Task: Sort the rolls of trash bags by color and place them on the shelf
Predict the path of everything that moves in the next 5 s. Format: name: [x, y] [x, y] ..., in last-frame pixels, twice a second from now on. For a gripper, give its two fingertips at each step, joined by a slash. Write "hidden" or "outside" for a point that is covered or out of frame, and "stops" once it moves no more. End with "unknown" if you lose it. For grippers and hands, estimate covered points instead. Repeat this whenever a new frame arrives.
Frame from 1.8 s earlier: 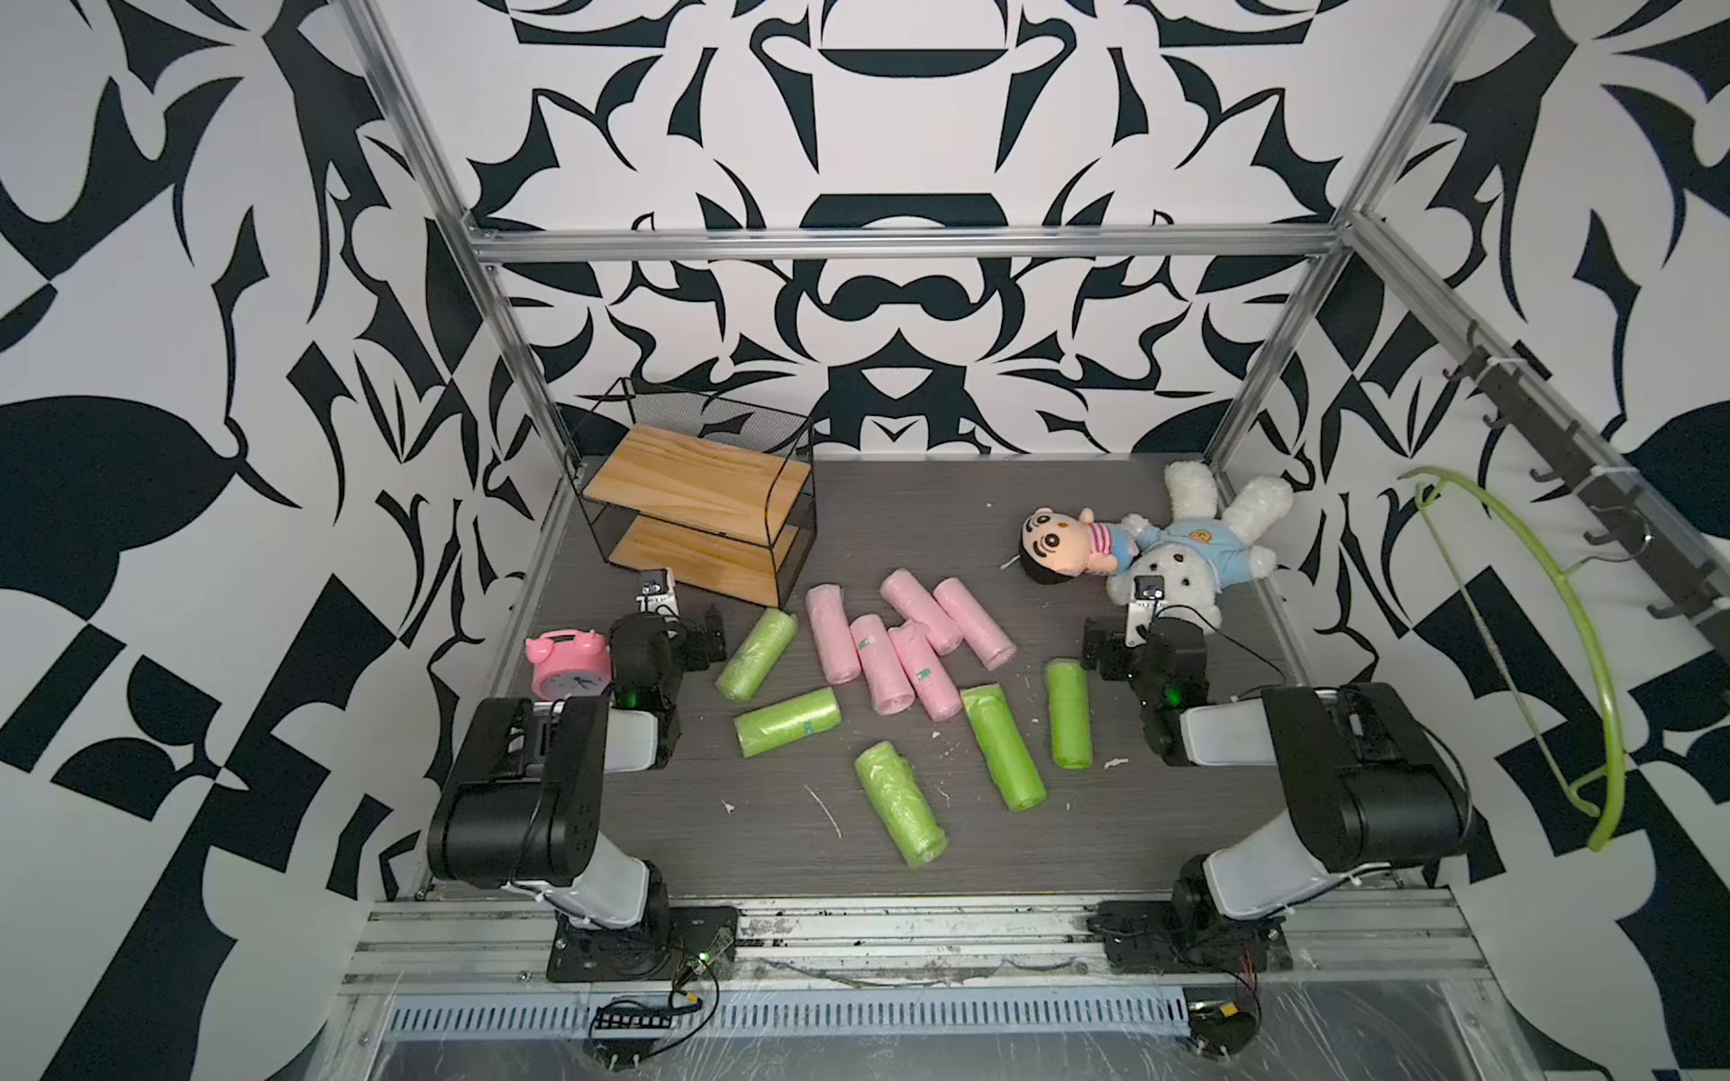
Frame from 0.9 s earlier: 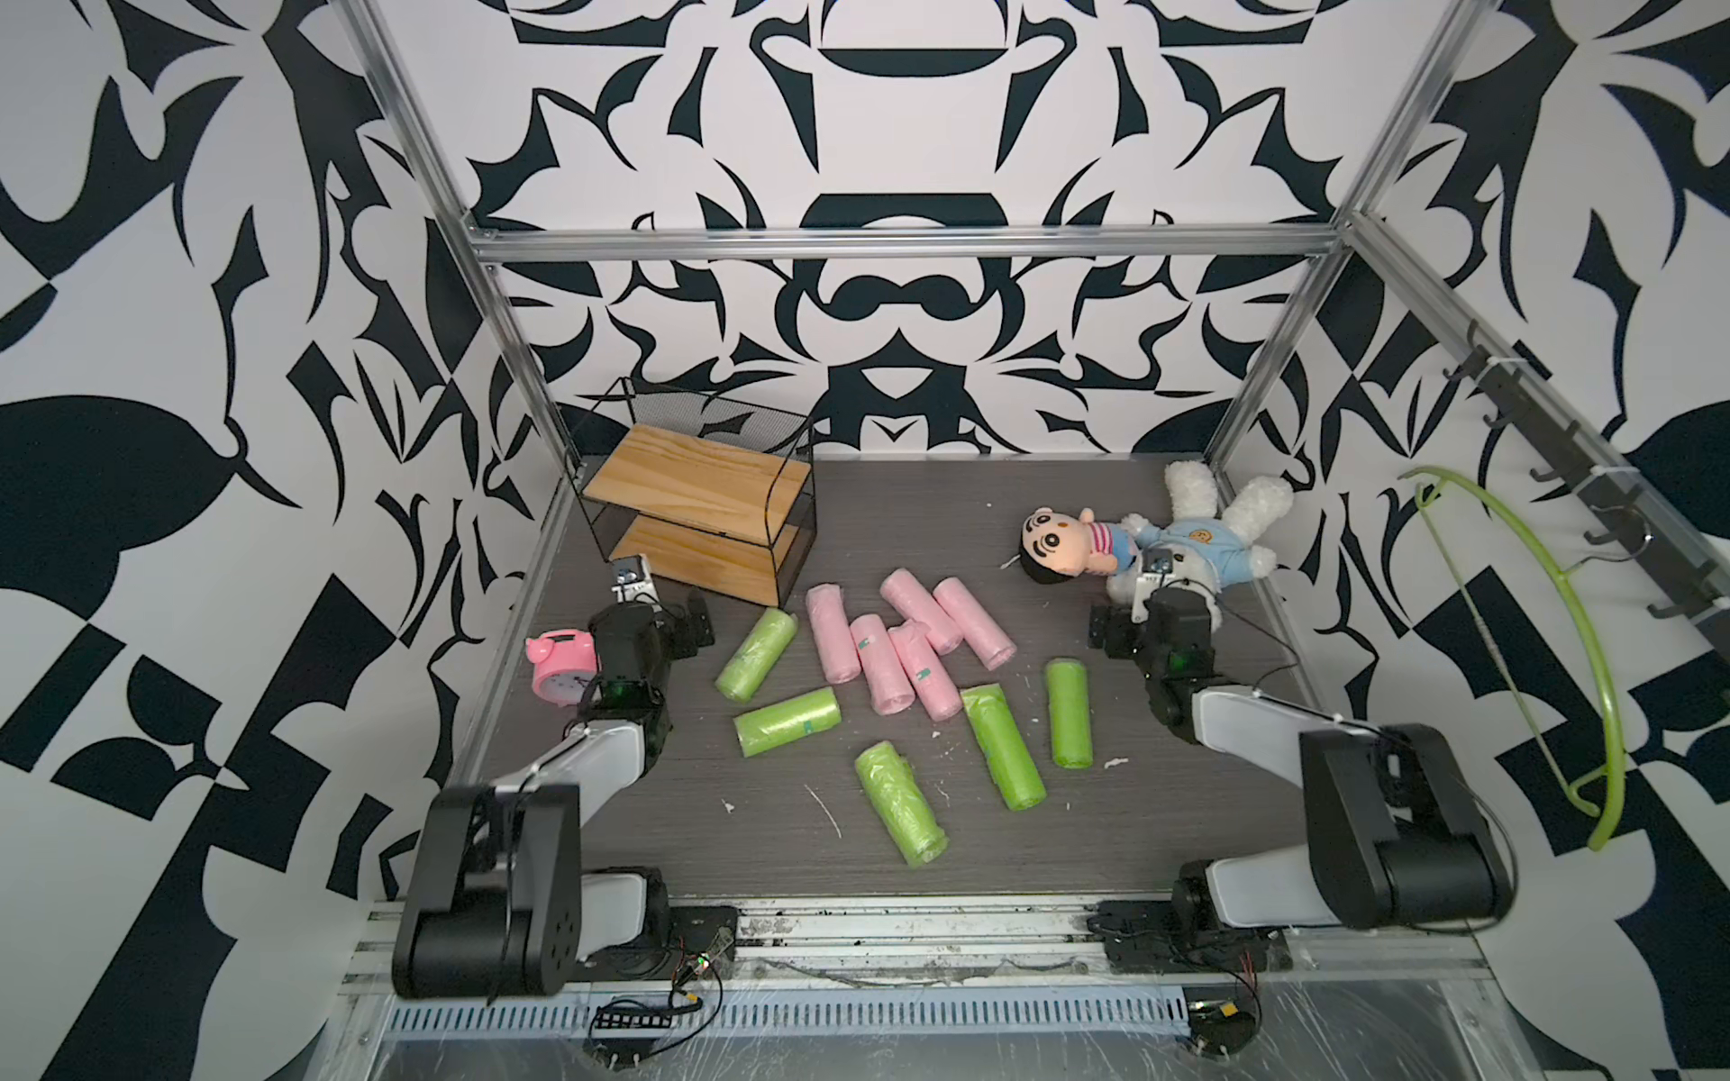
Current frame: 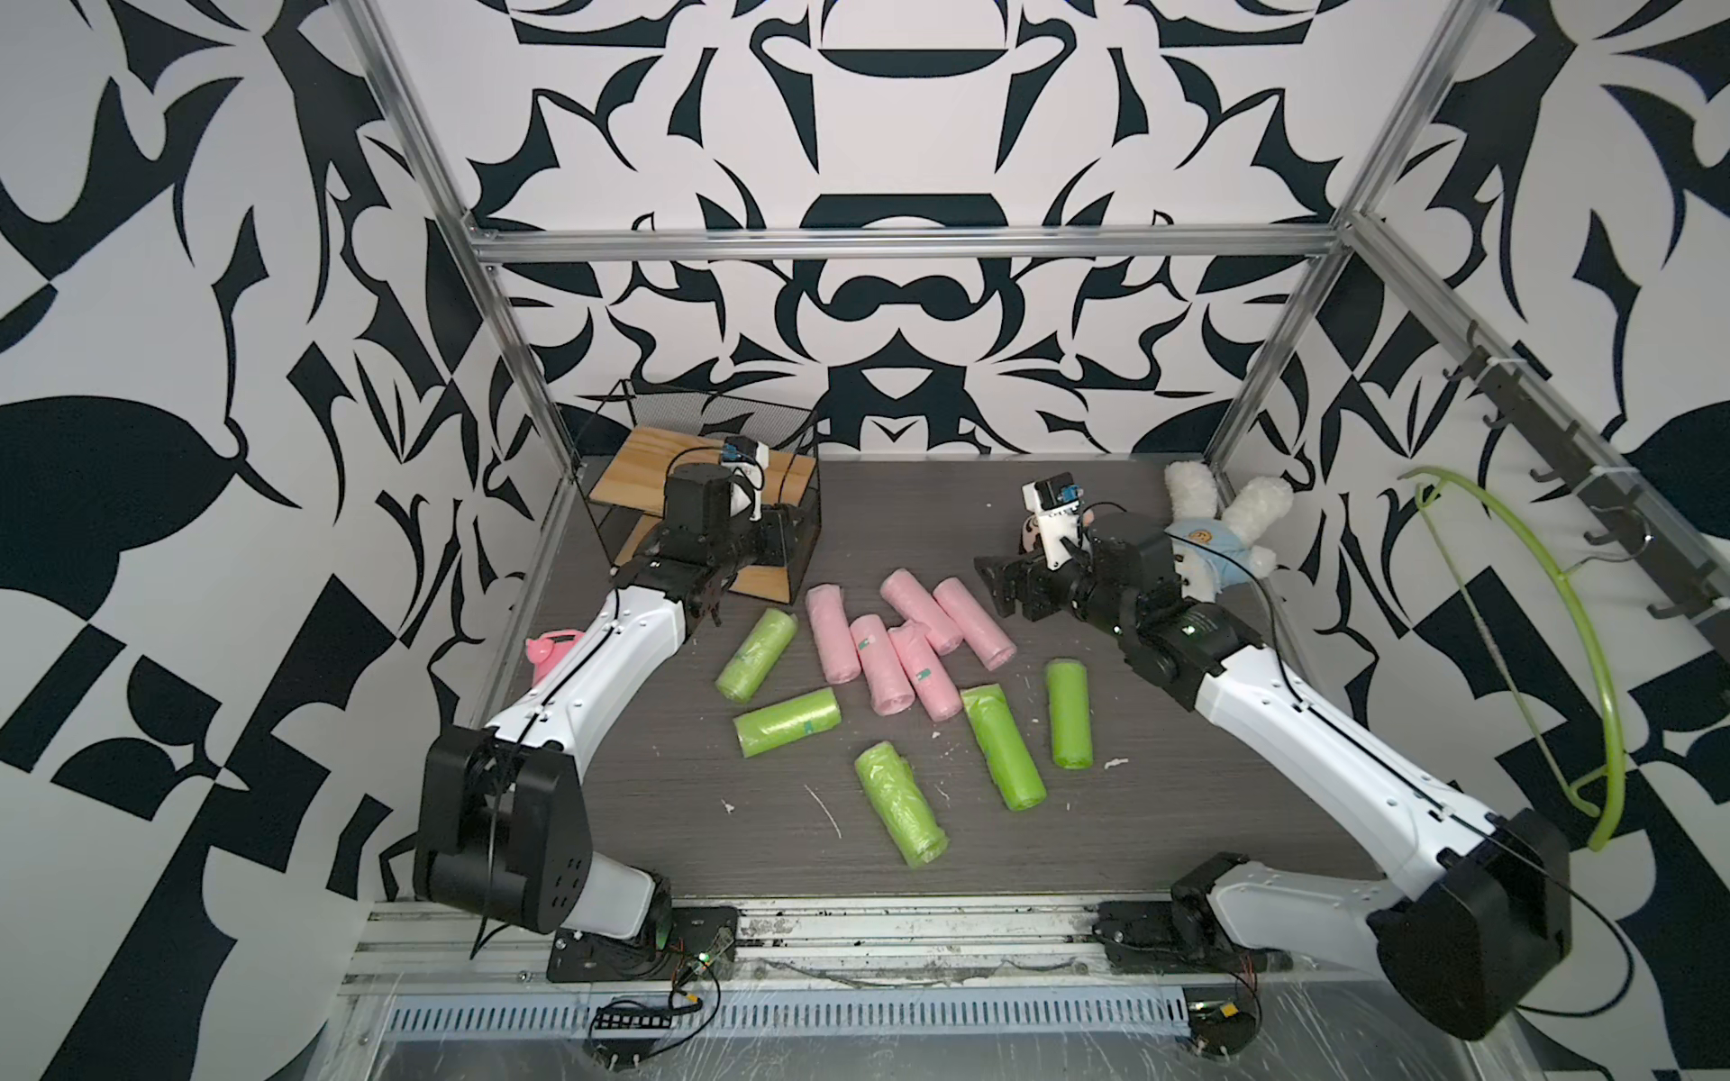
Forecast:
two-tier wooden shelf: [705, 503] [731, 491] stops
green trash bag roll: [1003, 746] [1003, 746] [1003, 746] [1003, 747] [1006, 735] [976, 613] [911, 546] [898, 540] [891, 540] [810, 489] hidden
left gripper: [789, 511]/[795, 549] [840, 482]/[845, 518] [857, 519]/[860, 553] [861, 581]/[864, 614] [873, 613]/[873, 643] [881, 613]/[873, 646] [900, 597]/[908, 622] [885, 582]/[898, 605] [873, 572]/[885, 590] [795, 523]/[816, 531] [725, 471]/[757, 473]
right gripper: [992, 600]/[978, 562] [986, 621]/[975, 583] [984, 675]/[993, 641] [978, 721]/[1013, 699] [976, 724]/[1019, 711] [954, 600]/[989, 592] [898, 527]/[930, 524] [883, 518]/[917, 514] [875, 512]/[908, 503] [927, 533]/[921, 498] [955, 561]/[937, 518]

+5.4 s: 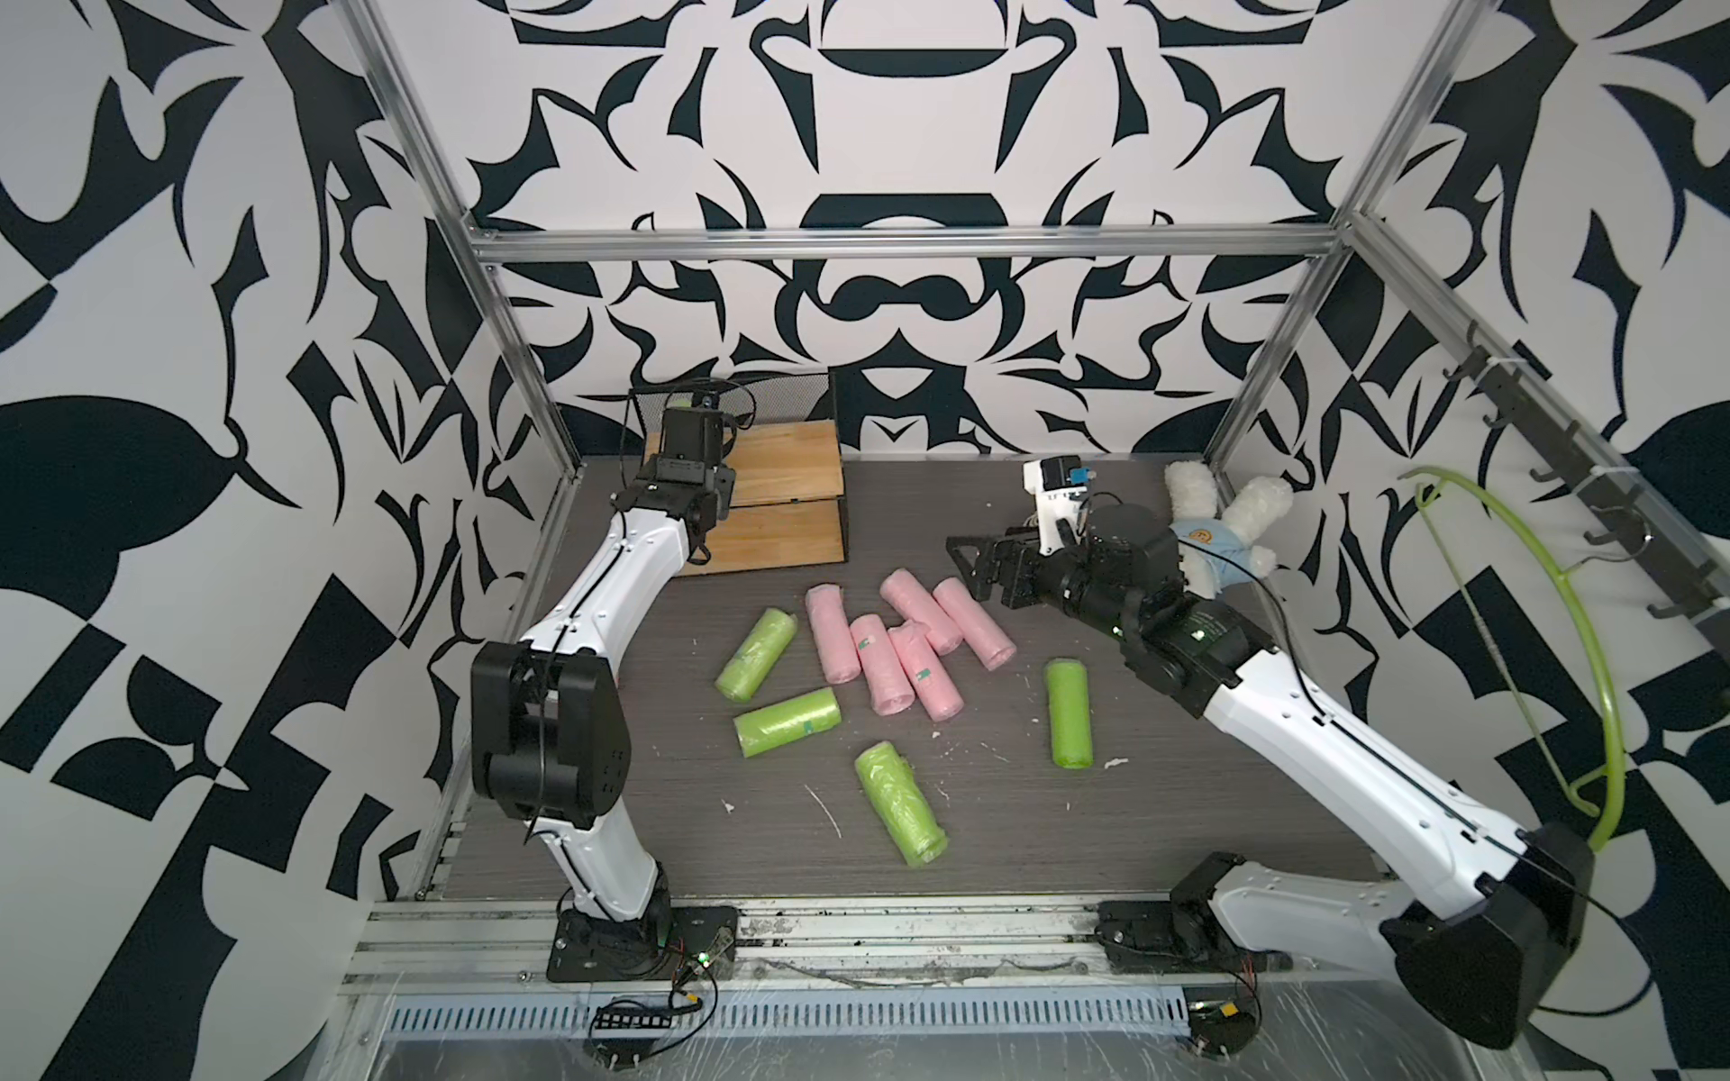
green trash bag roll: [900, 803] [900, 803] [900, 803] [900, 803] [900, 803] [900, 803] [900, 794] [900, 772] [910, 688] [888, 590] [866, 545]
left gripper: [679, 432]/[719, 432] [648, 439]/[688, 439] [645, 442]/[687, 442] [645, 445]/[691, 449] [649, 449]/[703, 465] [707, 464]/[728, 495] [728, 482]/[742, 513] [756, 512]/[765, 540] [785, 546]/[789, 572] [802, 560]/[807, 582] [825, 559]/[832, 577]
right gripper: [965, 584]/[949, 540] [962, 586]/[946, 543] [961, 588]/[945, 544] [956, 610]/[942, 569] [946, 662]/[938, 627] [921, 730]/[908, 695] [899, 755]/[896, 720] [883, 749]/[905, 725] [887, 669]/[923, 655] [876, 566]/[911, 559] [860, 519]/[893, 514]

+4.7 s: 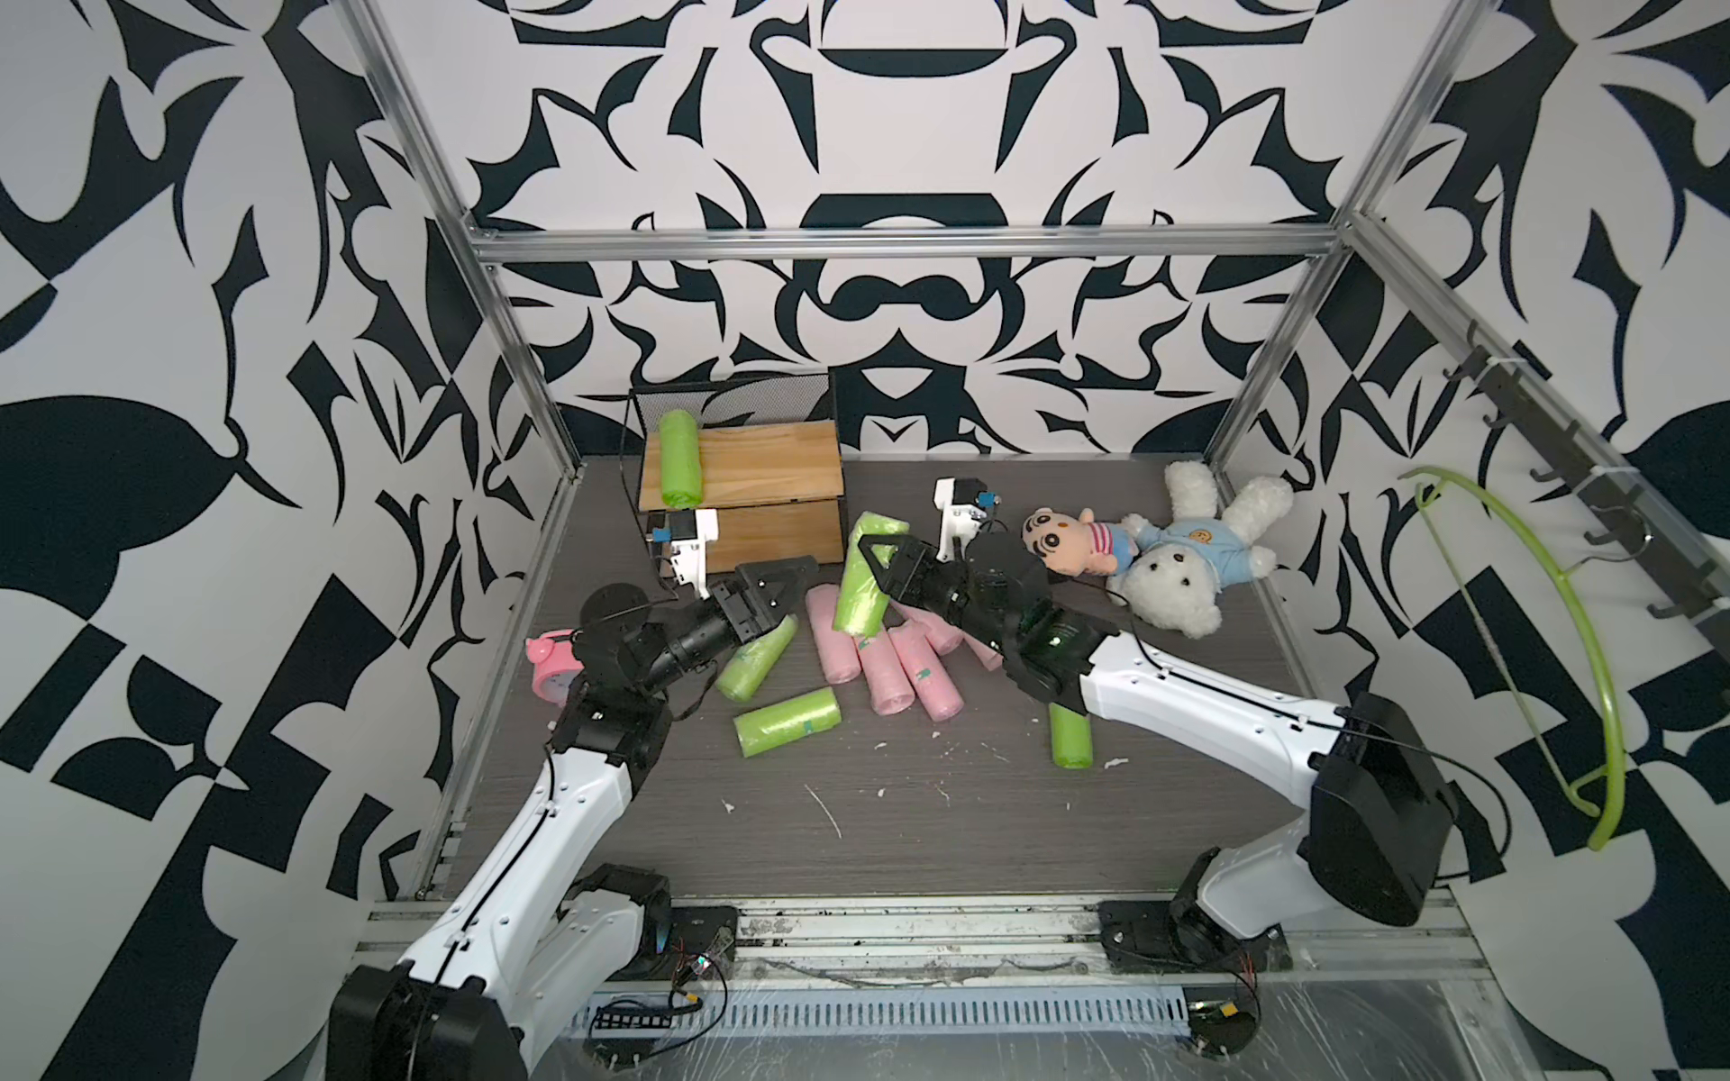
green trash bag roll: [868, 573] [865, 527] [854, 524] [854, 524] [854, 524] [829, 526] [758, 470] [719, 438] [727, 438] [719, 443] [711, 455]
left gripper: [805, 559]/[811, 578] [838, 559]/[846, 576] [843, 554]/[854, 576] [835, 540]/[852, 554] [835, 540]/[854, 551] [815, 541]/[834, 551] [740, 488]/[775, 494] [703, 443]/[749, 446] [716, 438]/[757, 443] [711, 440]/[752, 449] [703, 452]/[744, 458]
right gripper: [860, 549]/[895, 543] [860, 500]/[892, 495] [849, 495]/[884, 489] [849, 492]/[884, 489] [854, 492]/[887, 481] [889, 508]/[884, 478] [956, 522]/[941, 473] [968, 551]/[951, 503] [952, 573]/[935, 530] [946, 578]/[930, 535] [942, 582]/[924, 539]

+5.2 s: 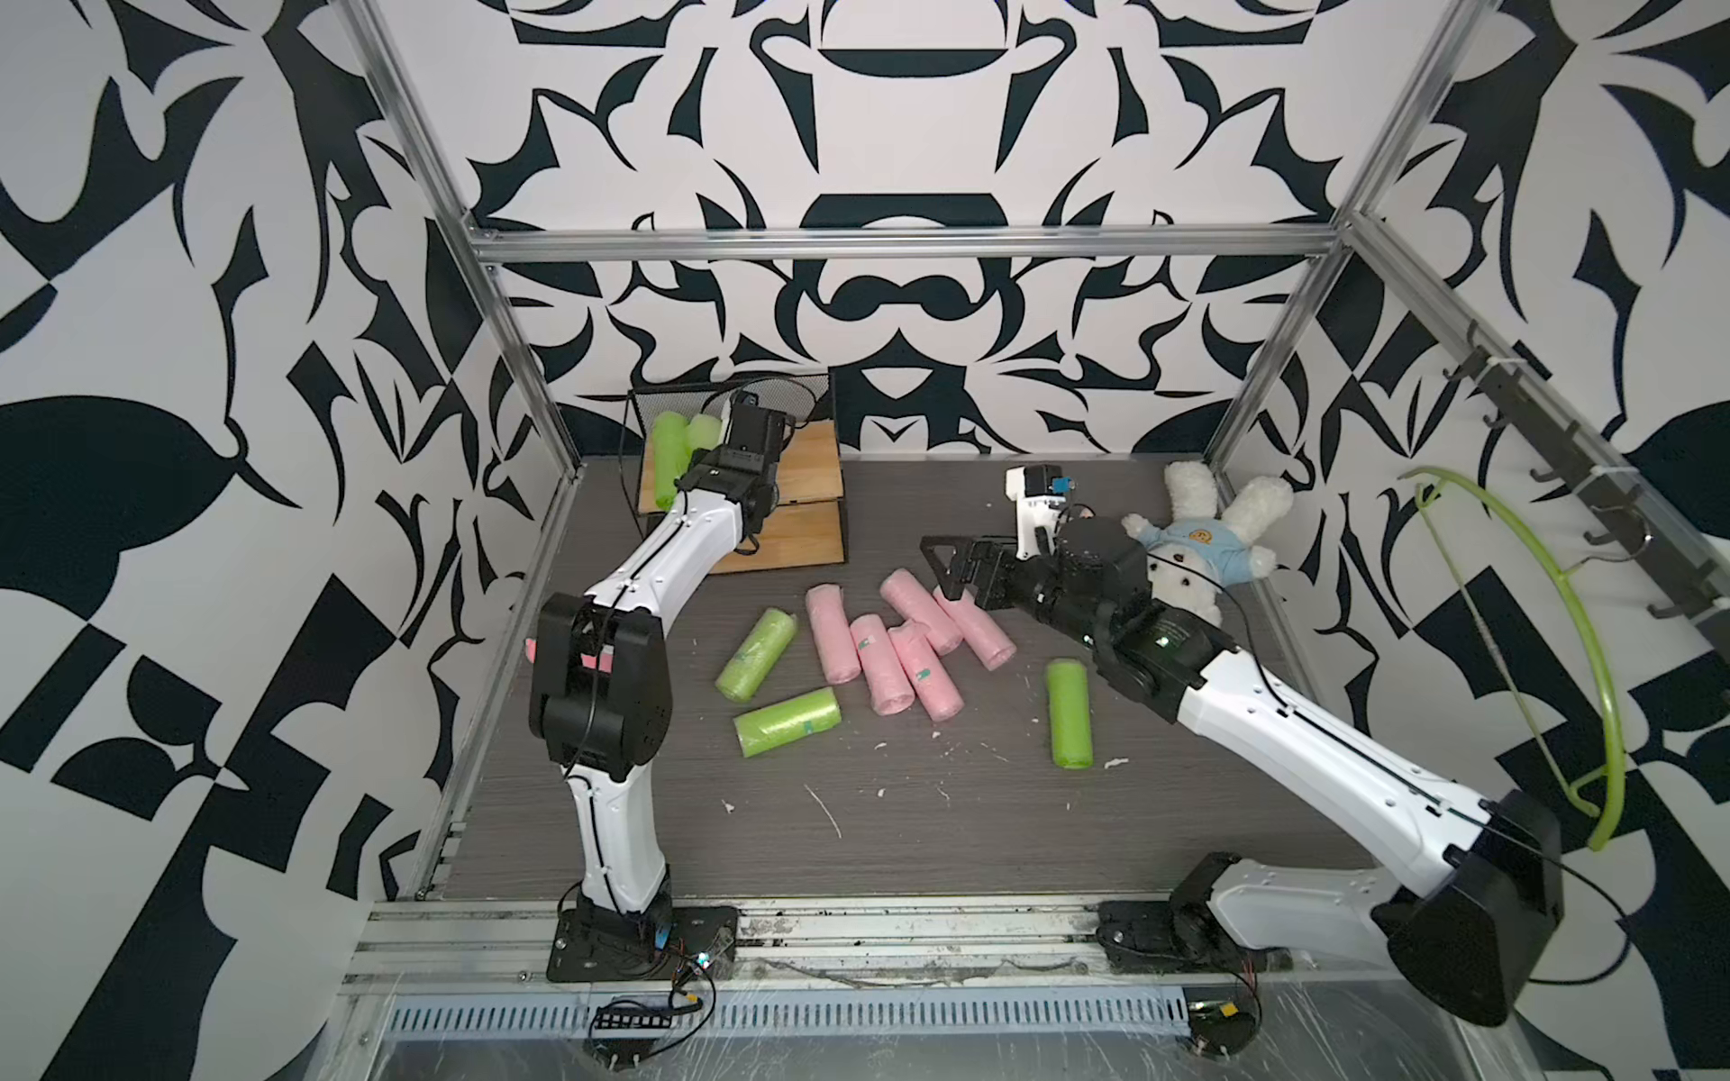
left gripper: [700, 457]/[741, 462] [694, 459]/[734, 466] [690, 462]/[730, 470] [682, 462]/[726, 470] [680, 461]/[730, 469] [691, 454]/[754, 466] [721, 459]/[769, 478] [776, 493]/[788, 524] [784, 553]/[793, 588] [773, 548]/[782, 579] [765, 547]/[776, 573]
right gripper: [941, 584]/[922, 540] [936, 586]/[918, 543] [935, 586]/[914, 543] [936, 596]/[915, 557] [937, 613]/[918, 576] [934, 626]/[915, 588] [926, 640]/[907, 603] [899, 695]/[880, 662] [856, 780]/[824, 750] [825, 763]/[801, 720] [806, 756]/[793, 704]

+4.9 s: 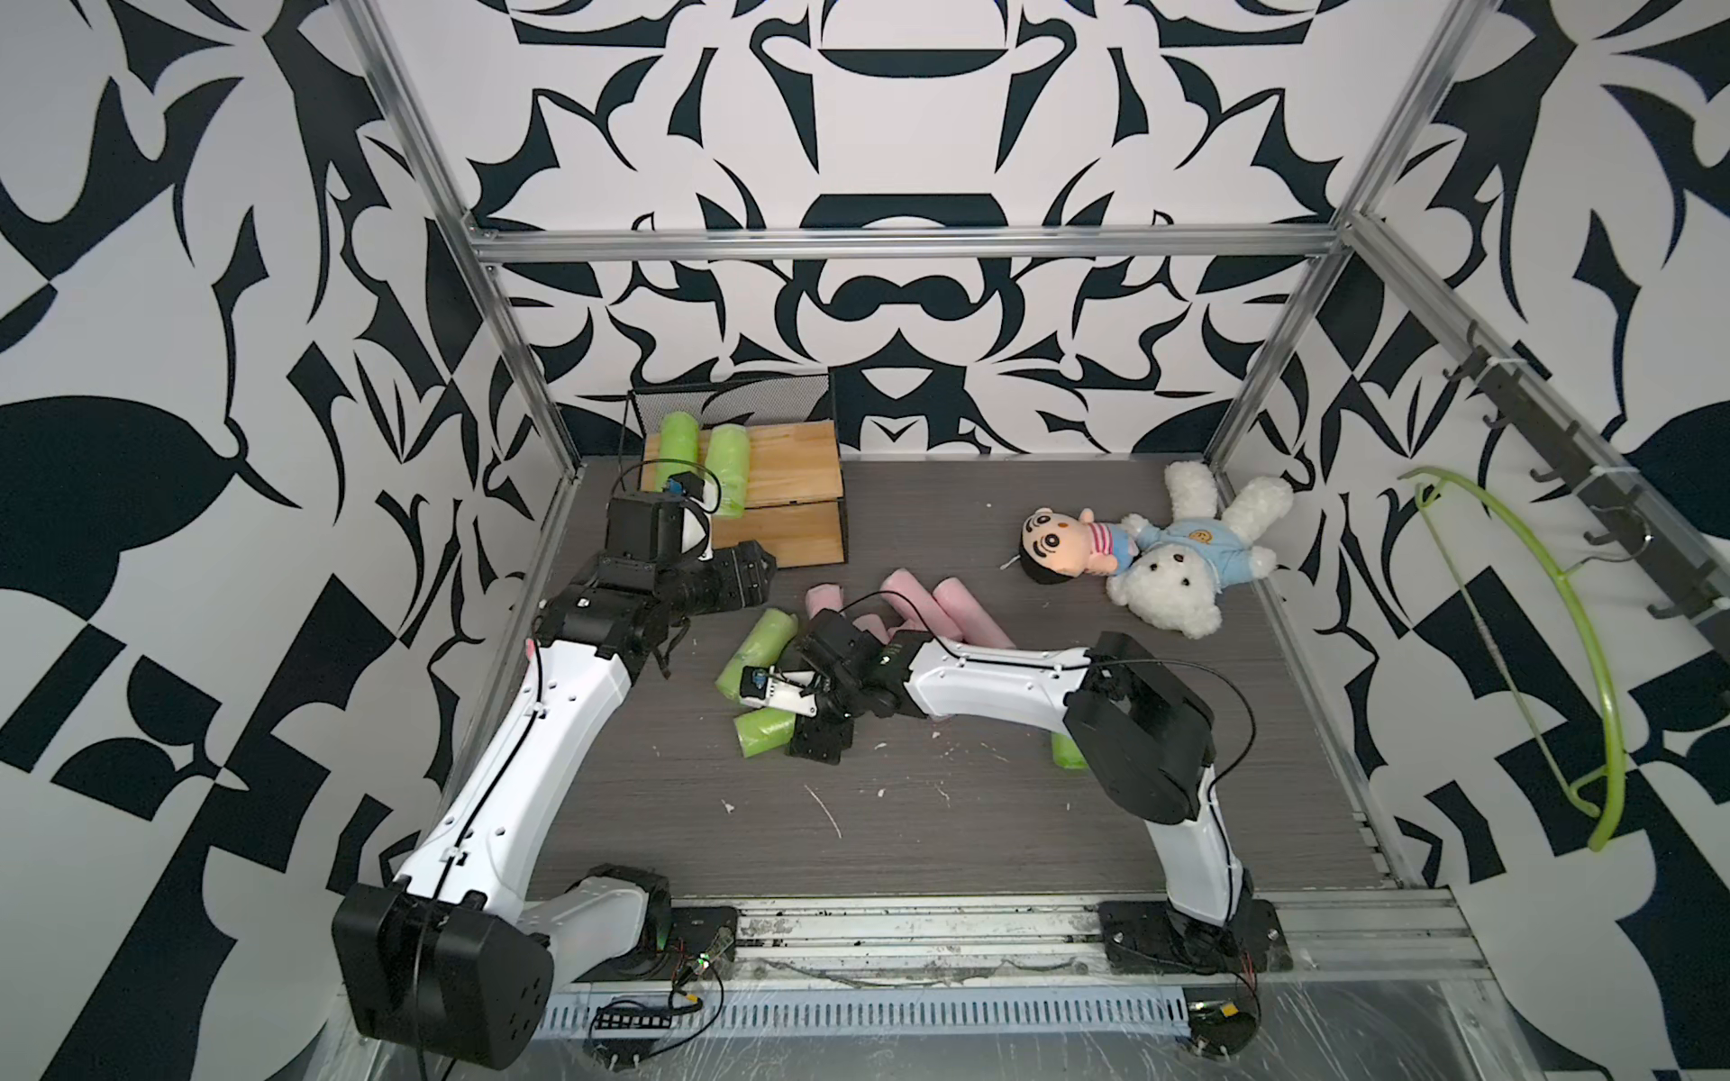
green trash bag roll: [787, 722] [790, 731] [820, 717] [868, 686] [880, 669] [884, 670] [879, 650] [813, 575] [757, 484] hidden [765, 454]
left gripper: [762, 546]/[773, 573] [774, 552]/[787, 575] [800, 574]/[807, 598] [835, 608]/[833, 635] [866, 646]/[860, 673] [873, 656]/[865, 676] [873, 642]/[862, 660] [803, 570]/[808, 589] [752, 474]/[777, 490] [754, 446]/[795, 452] [752, 448]/[795, 453]
right gripper: [805, 754]/[792, 703] [807, 762]/[798, 710] [838, 749]/[837, 700] [887, 722]/[898, 678] [899, 704]/[913, 663] [903, 705]/[919, 660] [900, 728]/[932, 632] [937, 700]/[962, 602] stops

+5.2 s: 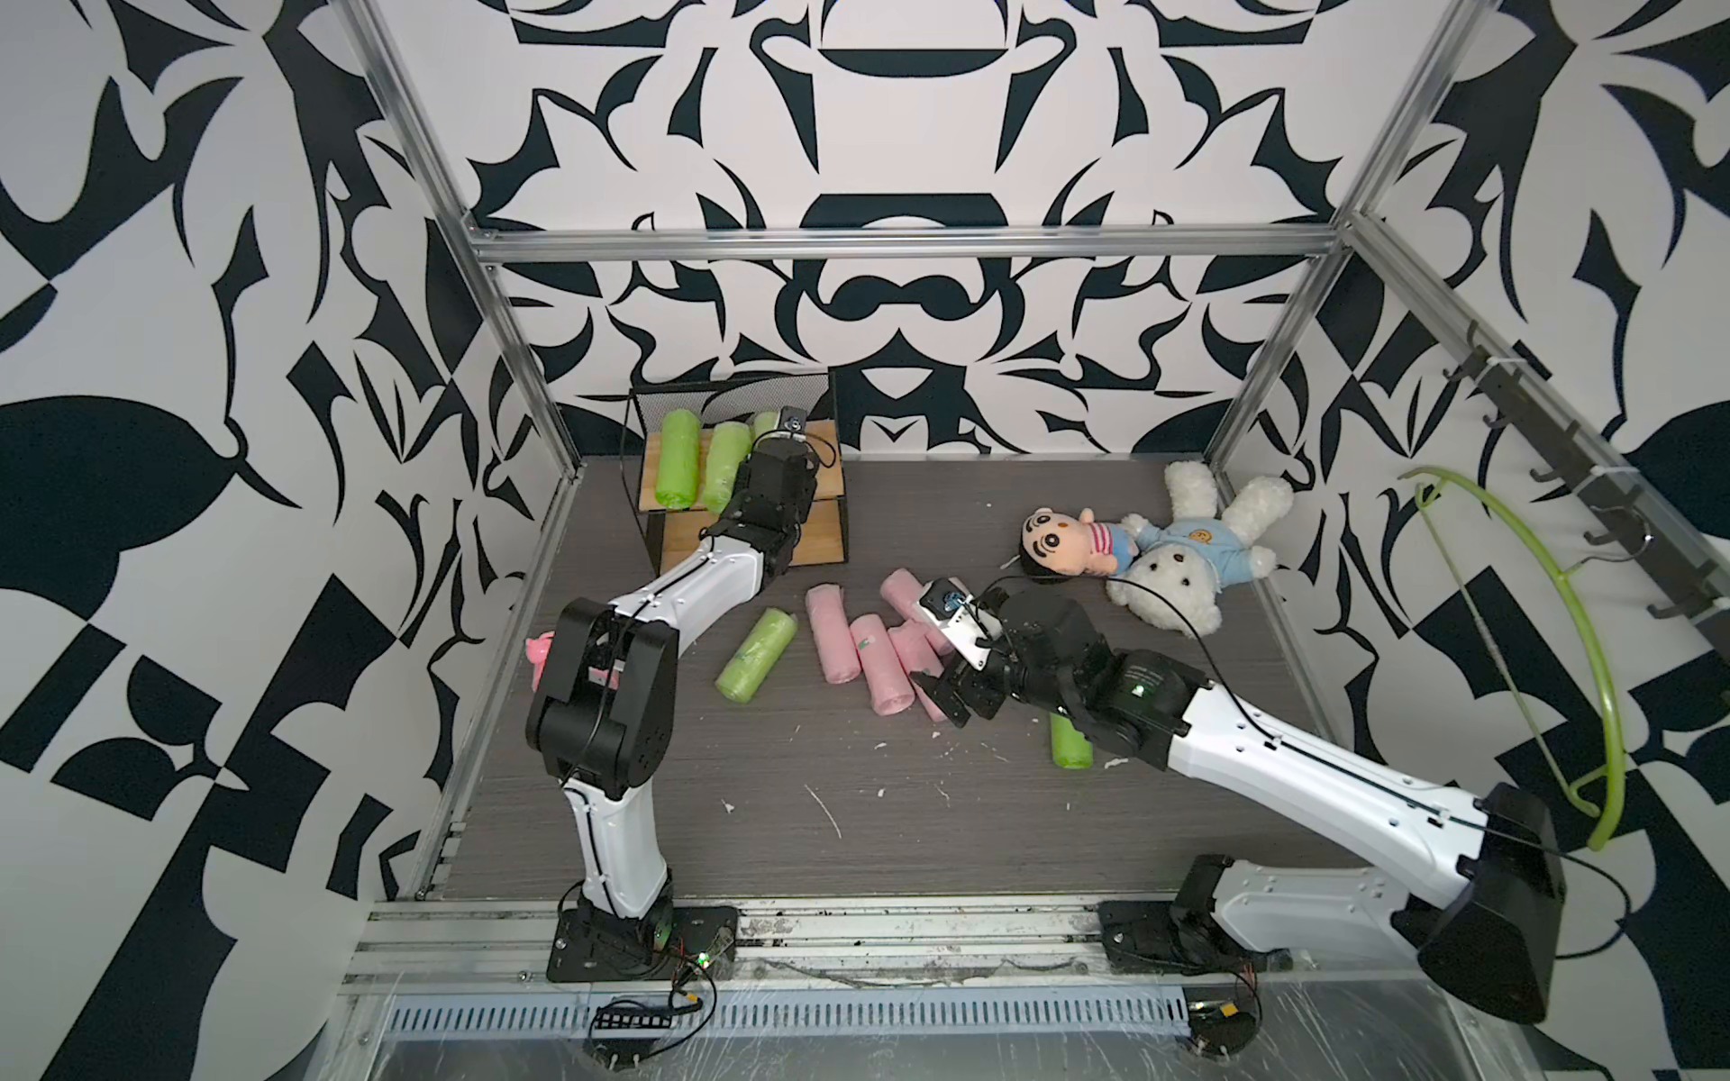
left gripper: [752, 449]/[795, 454] [752, 444]/[795, 450] [749, 442]/[792, 447] [746, 441]/[789, 446] [735, 441]/[778, 446] [734, 436]/[781, 444] [750, 427]/[791, 440] [782, 451]/[802, 477] [825, 516]/[829, 548] [841, 570]/[841, 601] [846, 600]/[843, 630]
right gripper: [925, 695]/[949, 600] [925, 695]/[949, 600] [925, 696]/[949, 601] [925, 697]/[949, 603] [927, 703]/[954, 611] [953, 699]/[977, 621] [1003, 684]/[1015, 632] [1044, 676]/[1061, 652] [1042, 684]/[1086, 678] stops

